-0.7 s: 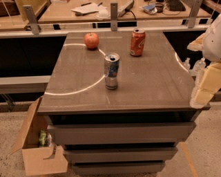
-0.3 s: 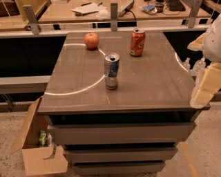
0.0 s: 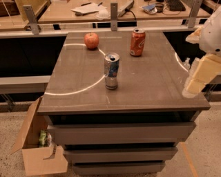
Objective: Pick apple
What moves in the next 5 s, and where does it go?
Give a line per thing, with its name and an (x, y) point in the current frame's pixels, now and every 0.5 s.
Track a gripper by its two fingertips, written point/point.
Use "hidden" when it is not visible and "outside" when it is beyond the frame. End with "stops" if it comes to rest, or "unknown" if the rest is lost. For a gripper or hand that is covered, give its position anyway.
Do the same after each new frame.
robot gripper: (187, 94)/(187, 39) (171, 69)/(182, 22) (151, 53)/(167, 13) (131, 42)/(147, 8) (124, 38)/(140, 6) (116, 38)/(135, 8) (109, 39)/(129, 11) (104, 40)/(122, 14) (97, 42)/(115, 19) (91, 45)/(110, 23) (87, 48)/(105, 28)

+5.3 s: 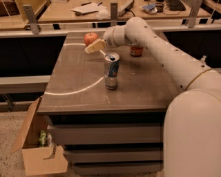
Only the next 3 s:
red apple: (92, 41) (92, 41) (92, 41) (91, 41) (92, 40) (94, 37) (94, 34)
robot gripper: (87, 51)/(105, 31) (85, 52)/(102, 33) (83, 50)/(99, 34) (85, 47)/(95, 36) (87, 46)/(95, 37) (88, 43)/(97, 33) (89, 40)/(97, 29)

